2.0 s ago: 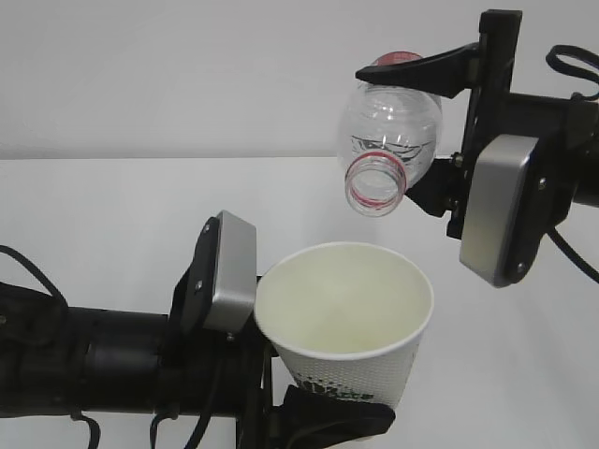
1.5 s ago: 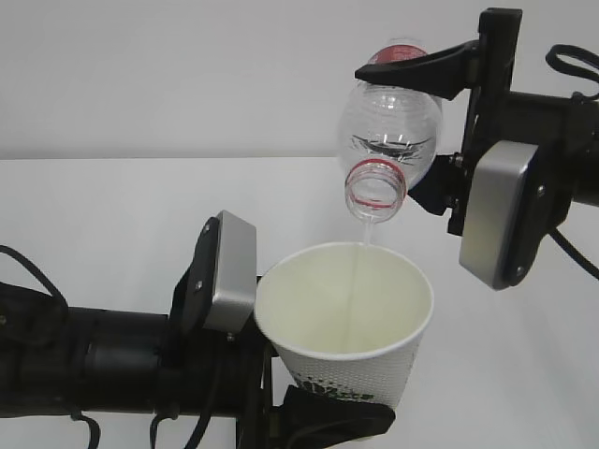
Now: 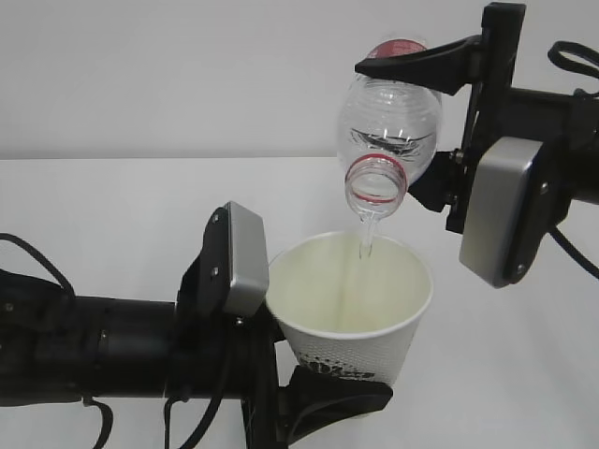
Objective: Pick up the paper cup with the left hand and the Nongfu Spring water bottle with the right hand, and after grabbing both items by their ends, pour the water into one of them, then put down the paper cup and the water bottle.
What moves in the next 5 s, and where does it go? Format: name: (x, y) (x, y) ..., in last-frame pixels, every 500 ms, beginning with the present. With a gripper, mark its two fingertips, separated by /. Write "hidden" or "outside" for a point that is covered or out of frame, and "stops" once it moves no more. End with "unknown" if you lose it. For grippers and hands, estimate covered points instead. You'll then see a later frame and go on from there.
white paper cup: (348, 320) (350, 324) (352, 327) (353, 330) (353, 330) (353, 330) (353, 331) (353, 333) (354, 338) stops
robot's left gripper: (362, 329)/(382, 388) (363, 329)/(382, 388) (364, 336)/(382, 397) (364, 339)/(382, 400) (364, 339)/(382, 400) (364, 339)/(382, 401) (364, 340)/(382, 402) (365, 340)/(382, 403) (366, 347)/(382, 412) stops

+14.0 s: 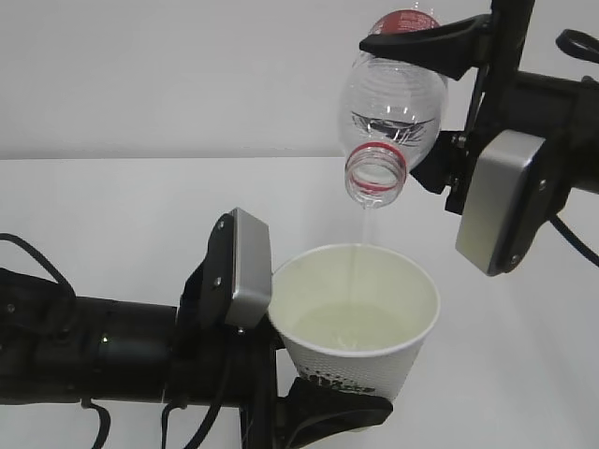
robot's right gripper: (364, 122)/(371, 50) (364, 122)/(371, 50) (364, 120)/(372, 49) (364, 120)/(372, 49) (365, 119)/(372, 48) (365, 118)/(373, 47) (365, 118)/(373, 46) (365, 116)/(373, 45) (365, 113)/(373, 41) stops

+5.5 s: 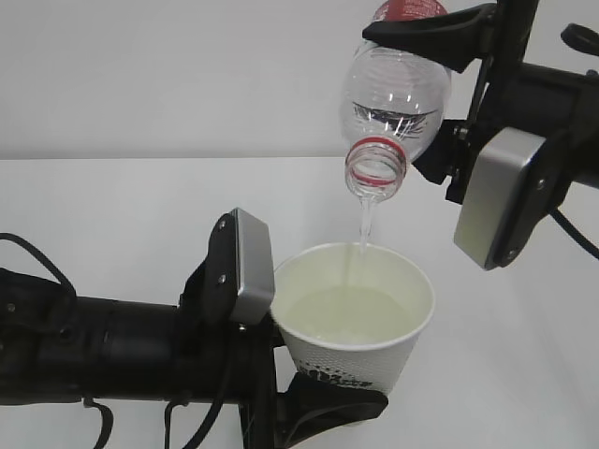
white paper cup: (350, 329) (350, 329) (351, 328) (352, 326) (351, 327) (349, 329) (350, 326) (351, 322) (352, 319) (351, 316) (350, 313)
clear water bottle with red label: (398, 89) (397, 88) (397, 87) (397, 87) (397, 88) (397, 86) (398, 83) (400, 80) stops
robot's left gripper: (359, 338)/(377, 396) (359, 339)/(377, 397) (360, 336)/(379, 394) (361, 335)/(379, 393) (359, 336)/(378, 394) (355, 338)/(374, 396) (356, 337)/(375, 395) (360, 329)/(379, 388) (362, 326)/(381, 385) (361, 321)/(381, 378) (361, 321)/(381, 377)
robot's right gripper: (366, 110)/(375, 38) (365, 110)/(376, 37) (364, 111)/(377, 36) (362, 112)/(377, 36) (360, 113)/(379, 35) (359, 113)/(380, 36) (357, 113)/(382, 37) (356, 112)/(383, 39) (354, 110)/(384, 41) stops

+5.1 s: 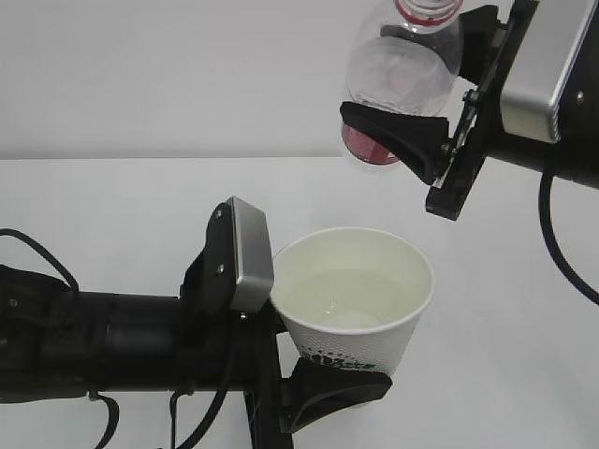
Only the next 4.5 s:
clear water bottle with red label: (401, 77) (400, 78) (399, 79) (402, 82) (416, 88) (436, 99) (449, 107) (459, 118) (471, 143) (492, 166)
robot's right gripper: (353, 107)/(385, 45) (353, 106)/(385, 47) (353, 104)/(385, 49) (355, 105)/(388, 57) (371, 100)/(407, 62) (396, 116)/(435, 87) (402, 124)/(442, 101) (420, 126)/(463, 106) (430, 150)/(473, 134) (453, 169)/(499, 155)

